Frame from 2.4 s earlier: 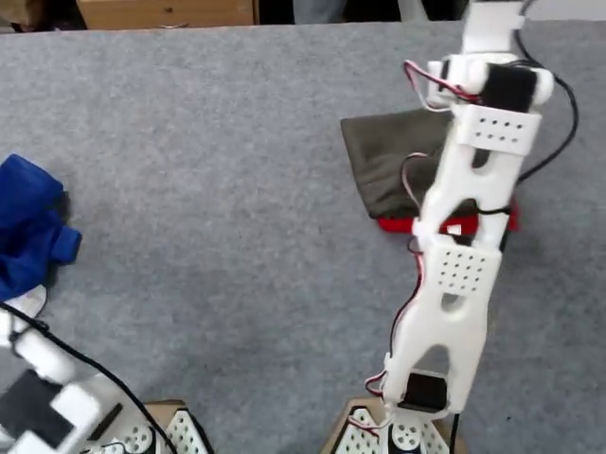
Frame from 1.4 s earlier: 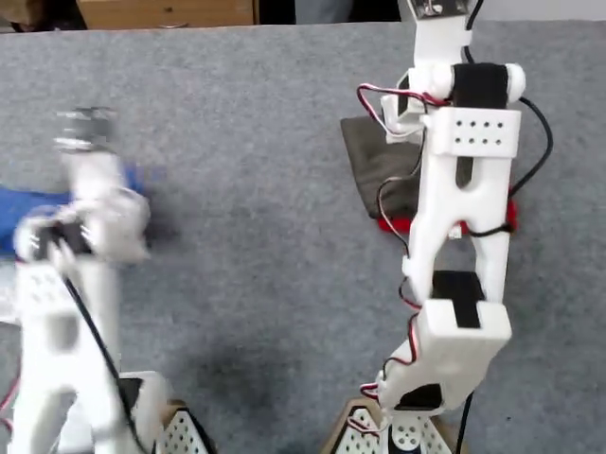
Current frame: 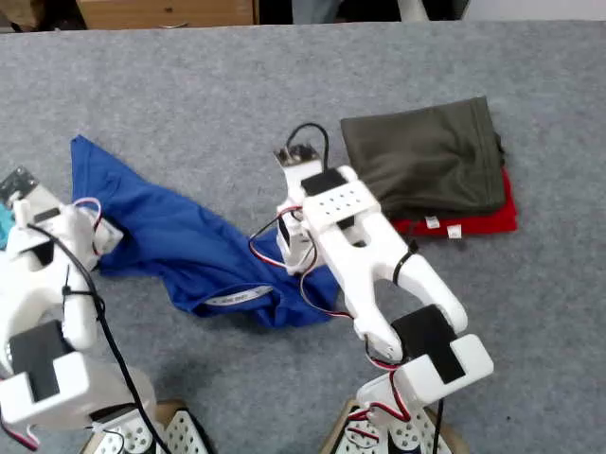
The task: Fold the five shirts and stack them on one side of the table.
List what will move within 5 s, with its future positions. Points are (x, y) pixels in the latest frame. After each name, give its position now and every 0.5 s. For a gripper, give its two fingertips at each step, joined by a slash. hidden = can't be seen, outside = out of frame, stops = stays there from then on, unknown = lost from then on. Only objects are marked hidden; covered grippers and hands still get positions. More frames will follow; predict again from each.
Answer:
blue T-shirt: (197, 244) (188, 254) (190, 248) (211, 216) (244, 169) (255, 207) (225, 274) (207, 298) (204, 301) stops
left gripper: (112, 238)/(119, 233) (81, 220)/(88, 215) (43, 206)/(51, 201) outside outside (0, 214)/(5, 208) (90, 249)/(98, 244) (118, 302)/(125, 296) (100, 271)/(104, 257) (113, 270)/(125, 249) (117, 271)/(133, 251)
right gripper: (292, 257)/(315, 248) (295, 244)/(305, 239) (328, 207)/(339, 203) (401, 142)/(415, 137) (481, 60)/(501, 53) (477, 41)/(497, 30) (327, 149)/(339, 143) (289, 264)/(297, 257) (288, 284)/(295, 277) stops

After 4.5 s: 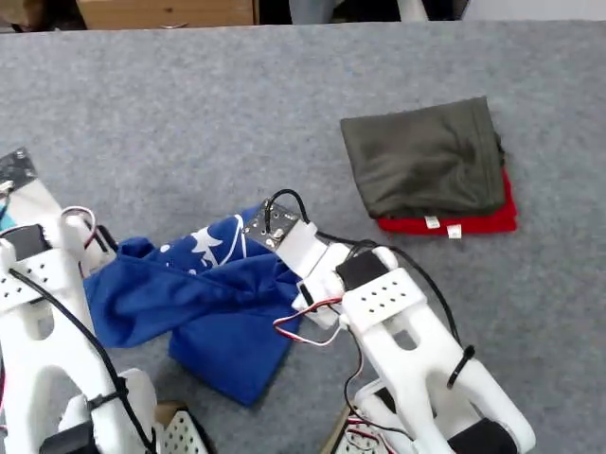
blue T-shirt: (204, 301) (204, 301) (204, 301) (204, 301) (196, 294) (186, 286) (183, 284) (193, 277) (219, 272) (234, 271) (232, 278)
left gripper: (114, 270)/(126, 249) (117, 271)/(134, 252) (125, 271)/(138, 256) (127, 266)/(133, 260) (97, 244)/(103, 238) (70, 233)/(76, 226) (62, 245)/(68, 239) (58, 247)/(64, 241) (55, 249)/(65, 243) (77, 258)/(90, 251) (138, 276)/(152, 267)
right gripper: (288, 283)/(295, 276) (288, 283)/(295, 276) (289, 282)/(296, 275) (289, 282)/(296, 275) (288, 276)/(296, 270) (291, 261)/(299, 254) (312, 223)/(320, 216) (341, 191)/(351, 184) (354, 167)/(366, 160) (360, 161)/(373, 154) (356, 182)/(367, 174)

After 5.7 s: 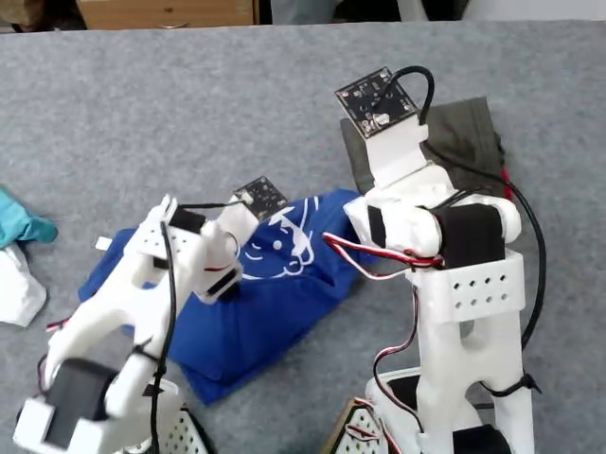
blue T-shirt: (229, 288) (229, 288) (229, 288) (229, 288) (229, 287) (227, 284) (219, 275) (213, 274) (230, 239) (291, 217) (308, 255)
left gripper: (223, 301)/(239, 289) (226, 299)/(242, 288) (228, 298)/(243, 287) (231, 295)/(241, 287) (231, 287)/(239, 282) (211, 272)/(218, 268) (114, 229)/(123, 225) (39, 222)/(47, 218) (2, 233)/(9, 229) outside outside
right gripper: (350, 210)/(360, 203) (350, 210)/(360, 203) (350, 210)/(360, 203) (350, 210)/(360, 203) (350, 210)/(360, 203) (350, 210)/(360, 203) (351, 211)/(361, 204) (352, 211)/(361, 205) (390, 154)/(403, 147) (508, 75)/(520, 68) (528, 34)/(549, 25)

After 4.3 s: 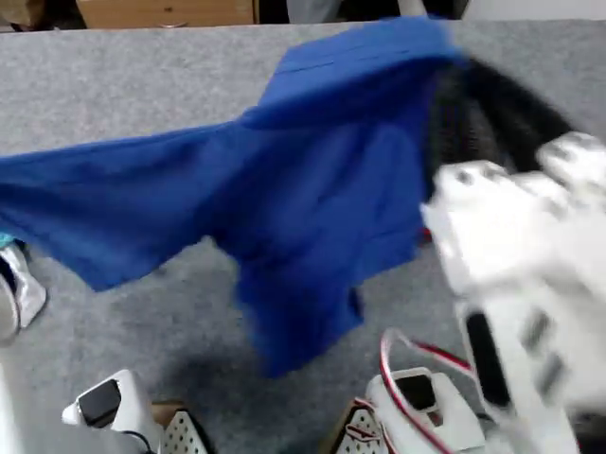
blue T-shirt: (260, 184) (336, 265) (270, 225) (232, 195) (234, 212) (235, 227) (248, 219) (289, 243) (193, 238) (186, 223) (188, 234)
left gripper: outside outside outside (59, 98)/(69, 95) (80, 129)/(90, 127) (98, 174)/(107, 172) outside outside outside (34, 151)/(43, 149) (42, 175)/(51, 173)
right gripper: (447, 68)/(464, 60) (598, 85)/(604, 79) (432, 27)/(447, 21) (336, 34)/(346, 30) (342, 88)/(352, 84) (369, 119)/(381, 113) (436, 81)/(452, 73) (493, 89)/(512, 80) (318, 41)/(331, 36) (287, 67)/(297, 61) (276, 114)/(291, 107)

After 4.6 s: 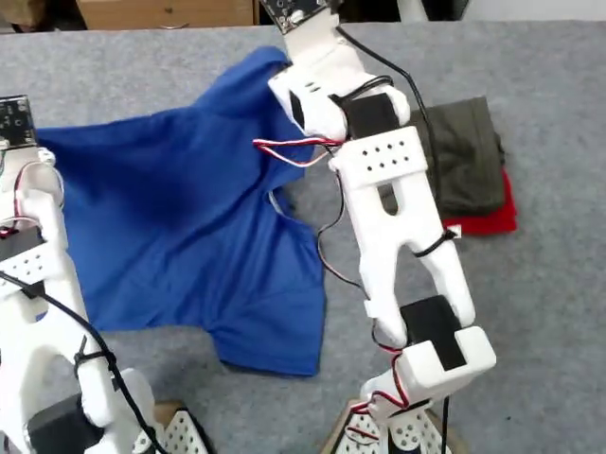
blue T-shirt: (185, 220) (189, 238) (194, 255) (200, 266) (207, 276) (210, 281) (210, 280) (209, 283) (206, 288) stops
left gripper: (34, 151)/(43, 149) (45, 181)/(53, 178) (55, 210)/(63, 207) (41, 208)/(50, 205) (27, 206)/(37, 203) (17, 208)/(27, 205) (14, 213)/(23, 211) (13, 217)/(23, 214) stops
right gripper: (281, 72)/(291, 66) (275, 124)/(291, 117) (268, 177)/(291, 167) (289, 235)/(307, 227) (309, 293)/(323, 286) (312, 301)/(325, 294) (288, 235)/(307, 225) (279, 221)/(298, 212) (280, 242)/(294, 236) (269, 223)/(286, 216) (256, 198)/(278, 191)

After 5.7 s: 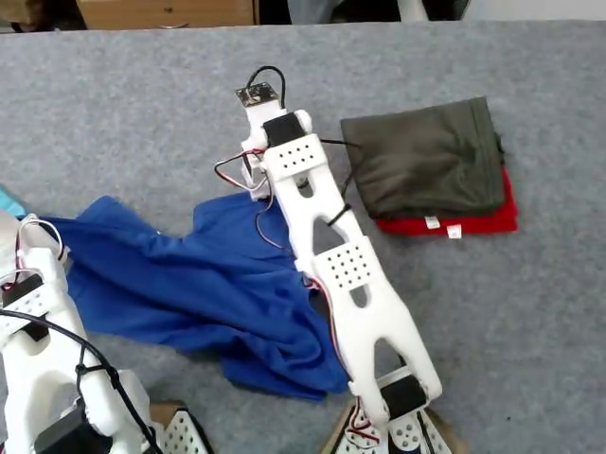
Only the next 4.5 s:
blue T-shirt: (205, 289) (200, 252) (219, 213) (240, 226) (198, 209) (166, 186) (175, 205) (189, 233) (189, 238) (190, 242)
left gripper: (15, 221)/(25, 219) (4, 198)/(11, 194) outside outside outside outside (12, 172)/(19, 168) (36, 237)/(45, 233) (50, 271)/(59, 268) (62, 301)/(71, 299)
right gripper: (263, 200)/(272, 196) (282, 99)/(291, 94) (359, 31)/(374, 25) (411, 8)/(431, 2) (332, 4)/(346, 0) (274, 7)/(284, 2) (274, 43)/(283, 39) (285, 120)/(294, 115) (302, 184)/(310, 179) (317, 240)/(325, 234)

